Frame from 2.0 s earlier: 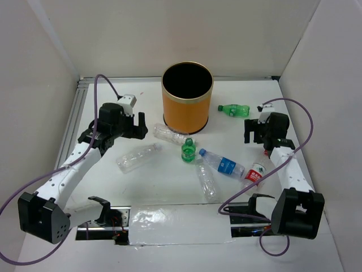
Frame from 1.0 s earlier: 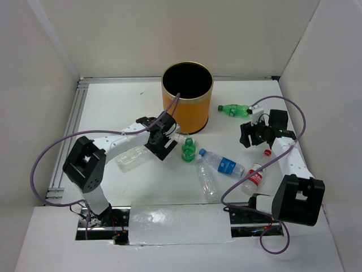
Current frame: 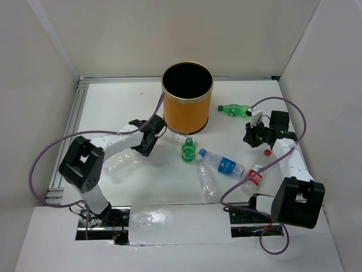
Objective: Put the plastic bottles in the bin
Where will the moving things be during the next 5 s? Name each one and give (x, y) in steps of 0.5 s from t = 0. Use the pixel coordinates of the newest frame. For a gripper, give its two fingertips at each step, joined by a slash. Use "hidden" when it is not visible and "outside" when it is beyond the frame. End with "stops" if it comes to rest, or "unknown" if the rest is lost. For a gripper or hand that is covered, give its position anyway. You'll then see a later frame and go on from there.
large clear bottle with blue-white cap: (124, 162) (154, 93) (185, 72) (193, 87) (185, 98) (181, 100) hidden hidden hidden hidden hidden
green bottle: (234, 110) (234, 110) (234, 110) (234, 110) (234, 111) (236, 102) (236, 81) (186, 67) hidden hidden hidden
clear bottle with white cap: (173, 136) (173, 136) (173, 136) (173, 136) (173, 136) (173, 136) (173, 136) (173, 136) (173, 136) (166, 142) (170, 87)
green bottle: (188, 150) (188, 150) (188, 150) (188, 150) (188, 150) (188, 150) (188, 150) (188, 150) (188, 151) (182, 168) (180, 172)
robot's left gripper: (133, 149)/(142, 154) (162, 78)/(174, 83) (194, 54)/(204, 56) (191, 69)/(208, 72) (158, 107)/(176, 113) (146, 140)/(162, 135) (149, 142)/(160, 129) (154, 143)/(162, 128) (160, 136)/(167, 121) (161, 137)/(165, 133) (154, 75)/(160, 71)
robot's right gripper: (244, 139)/(244, 139) (236, 140)/(249, 130) (238, 137)/(251, 127) (237, 129)/(246, 114) (241, 111)/(246, 95) (230, 117)/(232, 108) (239, 85)/(244, 73) (184, 80)/(186, 64) (189, 89)/(192, 71) (209, 99)/(214, 83) (218, 147)/(219, 139)

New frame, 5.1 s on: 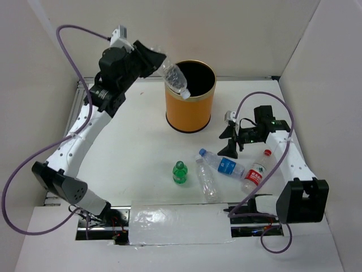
clear bottle with white cap: (171, 73) hidden hidden (189, 95) (189, 95) hidden hidden hidden hidden hidden hidden
blue-label bottle: (223, 164) (223, 164) (223, 163) (229, 123) (193, 71) (188, 86) (189, 93) (189, 93) (191, 92) (194, 91) (194, 91)
green bottle: (180, 172) (180, 172) (180, 172) (180, 172) (180, 172) (183, 171) (189, 135) hidden hidden (184, 87) (184, 87)
clear bottle with white cap: (206, 179) (206, 179) (206, 179) (206, 182) (209, 177) (213, 179) (223, 177) (228, 175) (227, 174) (222, 171) (222, 169)
robot's left gripper: (159, 59)/(165, 55) (173, 65)/(192, 60) (173, 86)/(194, 93) (152, 152)/(171, 158) (158, 161)/(174, 170) (173, 165)/(188, 175) (188, 139)/(198, 146) (182, 53)/(195, 55) (179, 68)/(198, 73) (182, 116)/(194, 125) (210, 156)/(222, 169)
robot's right gripper: (217, 153)/(219, 138) (218, 164)/(224, 149) (217, 166)/(221, 160) (225, 125)/(227, 119) (191, 72)/(193, 66) (191, 71)/(201, 55) (213, 158)/(216, 143) (216, 161)/(225, 150) (218, 160)/(229, 151) (233, 161)/(233, 142) (237, 143)/(246, 127)

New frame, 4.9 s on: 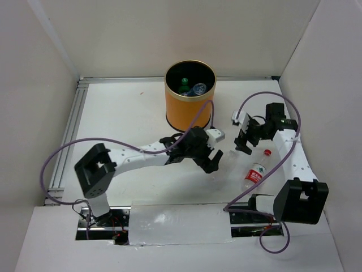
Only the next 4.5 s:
green bottle: (184, 87) (184, 87) (184, 87) (184, 87) (184, 87) hidden (180, 87) (175, 86) stops
clear bottle with white cap: (222, 169) (223, 169) (224, 136) (207, 77) (185, 61) (194, 79) (194, 81) (189, 79) stops
red-label bottle with red cap: (256, 173) (256, 173) (256, 173) (256, 173) (256, 173) (257, 174) (258, 126) (215, 67) (191, 67) (180, 74)
robot's left gripper: (206, 155)/(217, 168) (217, 171)/(230, 183) (215, 165)/(221, 171) (191, 69)/(202, 71) (170, 73)/(187, 73) (174, 81)/(194, 84) (152, 125)/(171, 130) (139, 147)/(158, 149) (139, 153)/(157, 153) (142, 154)/(161, 156)
robot's right gripper: (236, 148)/(242, 131) (254, 132)/(270, 129) (262, 135)/(274, 135) (258, 151)/(272, 152) (258, 159)/(272, 163) (255, 166)/(263, 169) (257, 115)/(261, 115) (212, 59)/(217, 52) (183, 50)/(190, 42) (188, 69)/(200, 60)

